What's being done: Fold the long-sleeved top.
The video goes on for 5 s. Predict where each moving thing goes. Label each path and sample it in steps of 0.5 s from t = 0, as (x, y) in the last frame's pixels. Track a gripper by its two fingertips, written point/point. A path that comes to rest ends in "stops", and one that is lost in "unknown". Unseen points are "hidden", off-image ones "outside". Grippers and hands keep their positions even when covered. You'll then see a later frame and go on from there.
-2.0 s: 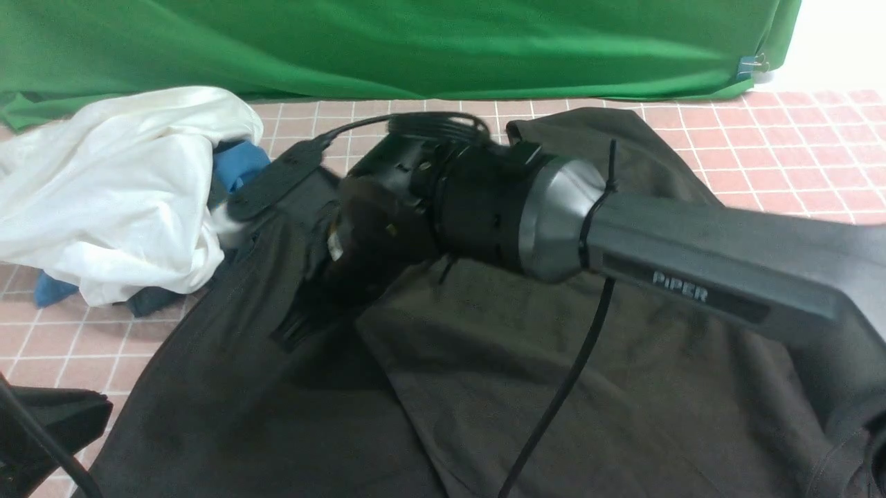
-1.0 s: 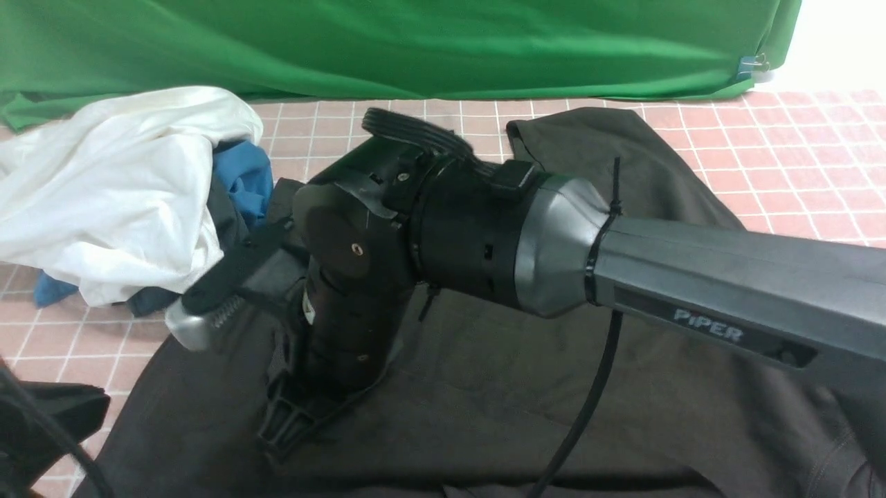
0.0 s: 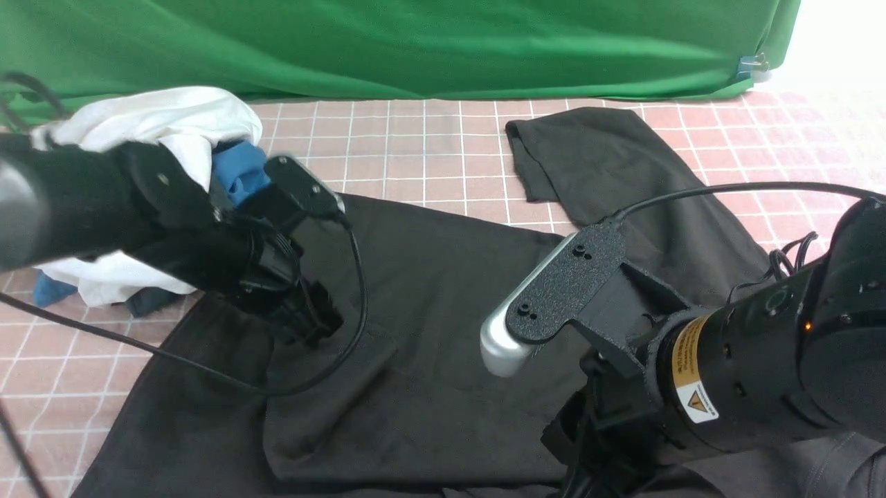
robot's left gripper: (308, 297)/(331, 324) (309, 321)/(320, 338) (284, 268)/(287, 271) (244, 206)/(248, 210) (245, 199)/(249, 203) (245, 199)/(249, 203) (241, 210)/(245, 214) (207, 231)/(211, 235) (203, 331)/(207, 335) (167, 331)/(205, 366) (144, 251)/(180, 272)
robot's right gripper: (564, 440)/(586, 414) (550, 432)/(573, 405) (548, 434)/(571, 408) outside/(538, 484) outside outside/(514, 486) outside outside outside outside/(607, 453) outside

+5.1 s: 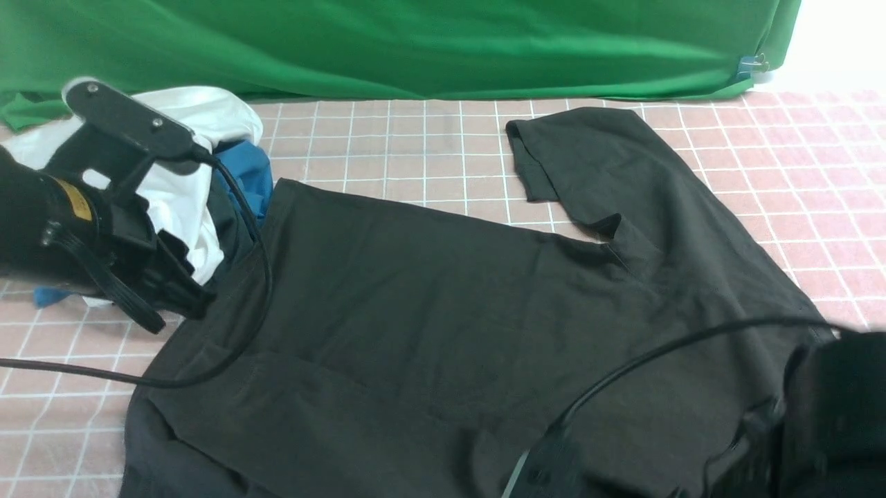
robot's left gripper: (149, 256)/(177, 273) (166, 363)/(182, 375) outside outside outside outside outside outside outside outside outside
robot's right gripper: outside outside outside outside outside outside outside/(522, 491) outside/(504, 479) outside/(502, 478) stops

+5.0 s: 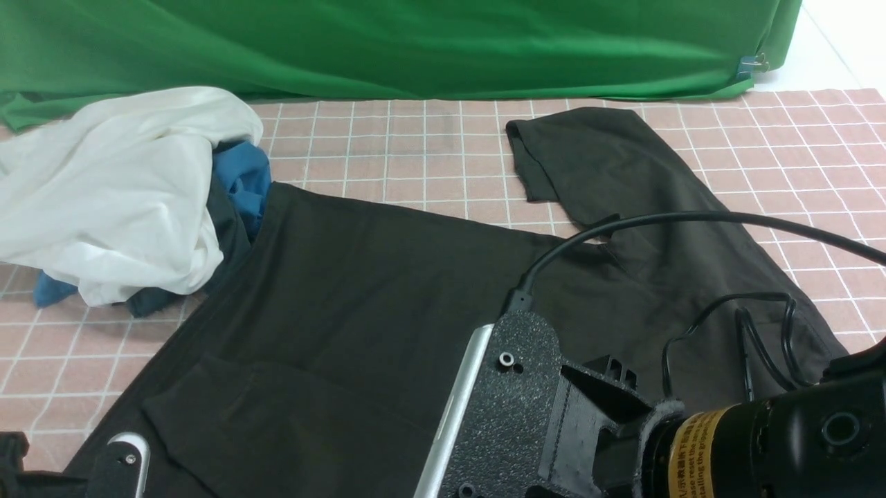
dark grey long-sleeved top: (512, 371) (512, 371) (512, 371) (512, 371) (512, 370) (512, 369) (512, 369) (509, 371) (503, 378) (496, 385) (493, 387)
robot's left gripper: outside outside (160, 417)/(176, 430) (224, 341)/(226, 342) (224, 316)/(226, 318) (230, 304)/(232, 306) (230, 266)/(232, 267) (212, 136)/(215, 138) (210, 153)/(213, 155) (209, 155)/(211, 156) (214, 166)/(216, 168)
robot's right gripper: outside/(497, 475) outside/(516, 459) (607, 289)/(663, 249) (667, 112)/(718, 102) (635, 93)/(678, 88) (615, 129)/(655, 125) (629, 130)/(633, 129) (655, 50)/(659, 50) (639, 90)/(643, 89) (586, 337)/(598, 332) (582, 219)/(643, 200)

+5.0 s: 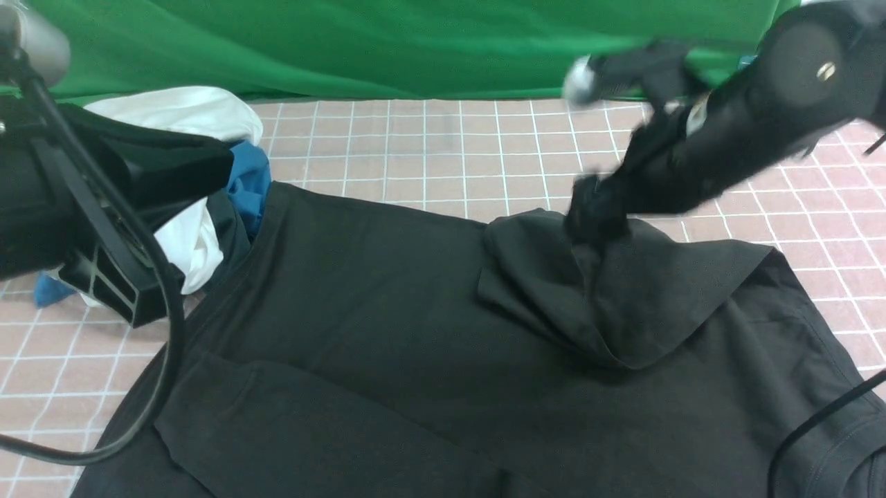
robot's left gripper: (213, 164)/(215, 167) (217, 176)/(220, 178) (217, 177)/(220, 180) (214, 179)/(216, 181) (211, 178)/(213, 180) (211, 177)/(213, 179) (210, 177)/(213, 179) (231, 256)/(233, 258) (249, 456)/(250, 459) outside outside
robot's right gripper: (581, 235)/(641, 212) (549, 248)/(603, 247) (531, 234)/(578, 239) (540, 223)/(547, 222) (450, 165)/(454, 164) (362, 232)/(367, 229) (267, 365)/(321, 314) (436, 293)/(442, 286) (613, 392)/(619, 380) (688, 450)/(696, 437) (686, 459)/(695, 443)

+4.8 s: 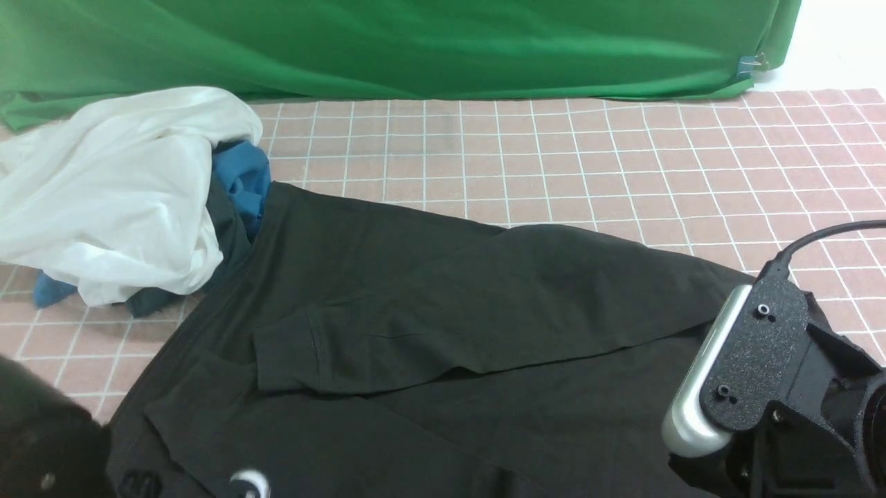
robot's left gripper: outside outside outside outside outside (192, 470)/(191, 473) (194, 479)/(194, 483) (192, 466)/(192, 470) (163, 480)/(163, 483) (146, 475)/(146, 478) (158, 421)/(159, 424)
robot's right gripper: (693, 465)/(701, 450) (684, 457)/(694, 441) (673, 448)/(684, 429) (672, 446)/(684, 428) (674, 434)/(687, 414) outside outside outside outside outside outside

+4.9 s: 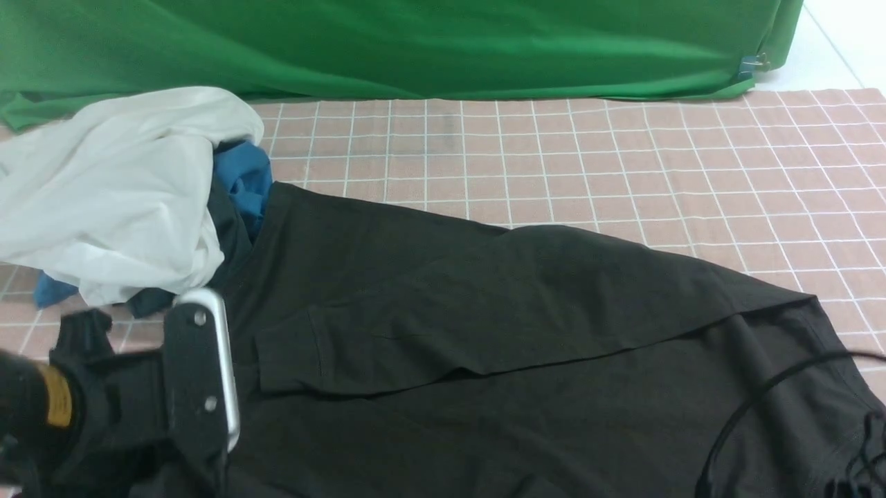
dark grey long-sleeved top: (490, 386) (485, 368) (498, 326) (507, 314) (508, 316) (510, 318) (513, 317) stops
robot's left gripper: (153, 452)/(153, 455) (210, 299)/(210, 301) (254, 201)/(255, 203) (291, 181)/(292, 183) (293, 137)/(311, 164) (334, 146)/(335, 147) (330, 288)/(331, 289) (294, 270)/(295, 271) (296, 269)/(297, 270) (305, 273)/(306, 274) (387, 328)/(388, 330)
robot's right gripper: outside (768, 415)/(772, 409) (758, 286)/(762, 282) (744, 291)/(754, 283) (772, 260)/(802, 248) (775, 348)/(778, 347) (665, 291)/(668, 289) (569, 295)/(572, 293) (561, 257)/(564, 255) (604, 233)/(609, 231) (545, 296)/(548, 294)

